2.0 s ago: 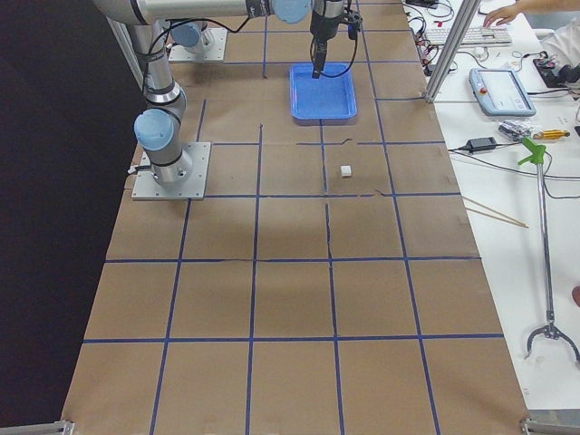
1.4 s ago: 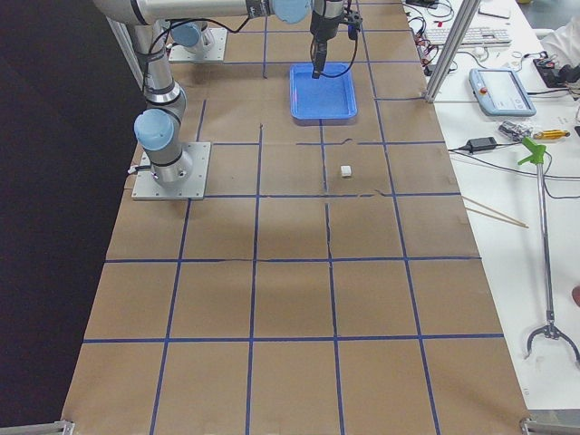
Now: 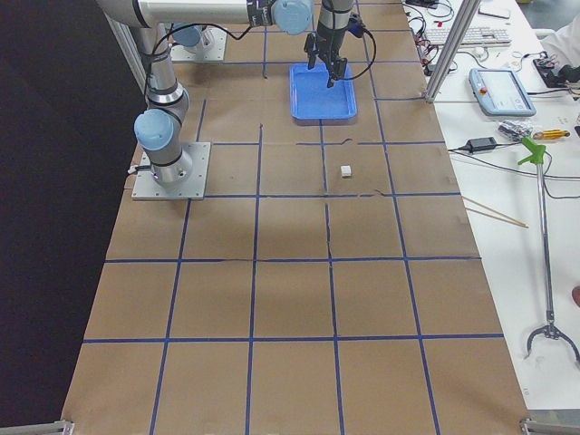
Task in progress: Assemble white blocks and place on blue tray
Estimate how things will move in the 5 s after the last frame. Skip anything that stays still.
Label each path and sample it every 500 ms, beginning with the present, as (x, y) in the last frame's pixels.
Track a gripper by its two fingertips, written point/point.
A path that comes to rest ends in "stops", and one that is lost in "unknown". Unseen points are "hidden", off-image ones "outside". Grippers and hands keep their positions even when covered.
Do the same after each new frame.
white block: hidden hidden hidden hidden (322, 40) (323, 38) (324, 36) (323, 45) (323, 54) (322, 63) (320, 70)
right gripper: (329, 87)/(310, 69) (347, 109)/(320, 100) (358, 130)/(328, 127) (357, 147)/(331, 144) (355, 163)/(335, 161) (353, 171)/(338, 170) (351, 172)/(341, 171) (351, 172)/(341, 171) (351, 172)/(341, 171) (350, 170)/(340, 169) (341, 152)/(331, 151)
left gripper: outside outside outside outside (322, 41)/(323, 35) (322, 39)/(324, 34) (323, 38)/(325, 34) (321, 46)/(326, 43) (319, 54)/(326, 52) (317, 62)/(326, 61) (315, 69)/(325, 68)

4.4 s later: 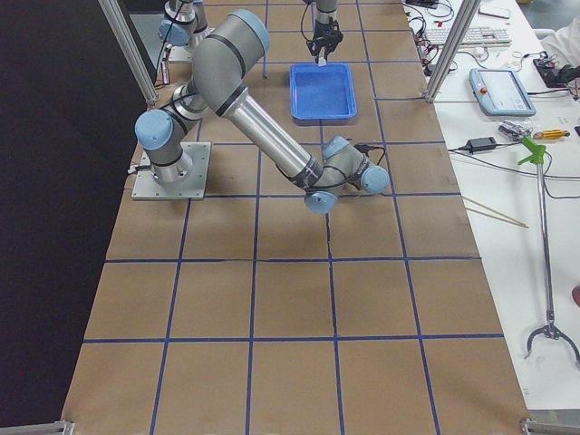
white block: (322, 62) (320, 69) (318, 76) (316, 83) (314, 90) hidden hidden hidden hidden hidden hidden
right gripper: (351, 172)/(341, 171) (342, 154)/(332, 153) (333, 136)/(323, 135) (324, 123)/(314, 122) (315, 122)/(306, 122) (317, 111)/(308, 111) (320, 99)/(310, 98) (320, 93)/(311, 92) stops
left gripper: (317, 61)/(326, 60) (316, 68)/(325, 67) (314, 75)/(324, 75) (311, 80)/(324, 79) (306, 76)/(328, 75) (300, 49)/(315, 47) (294, 20)/(300, 17) outside outside outside outside

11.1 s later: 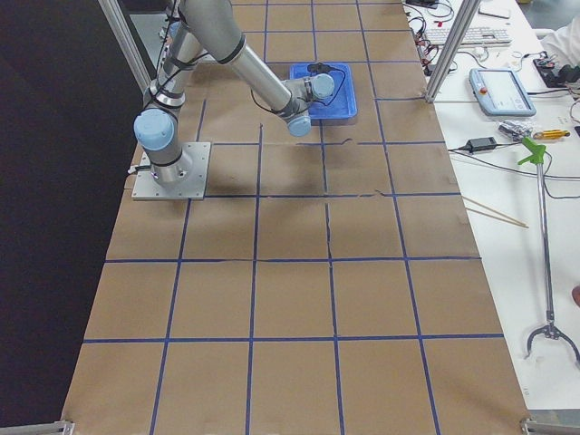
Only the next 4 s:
right gripper: (318, 91)/(309, 91) (318, 91)/(309, 91) (318, 91)/(309, 91) (323, 92)/(308, 90) (329, 94)/(311, 89) (333, 101)/(317, 90) (337, 108)/(324, 91) (328, 98)/(320, 82) (317, 85)/(315, 72)

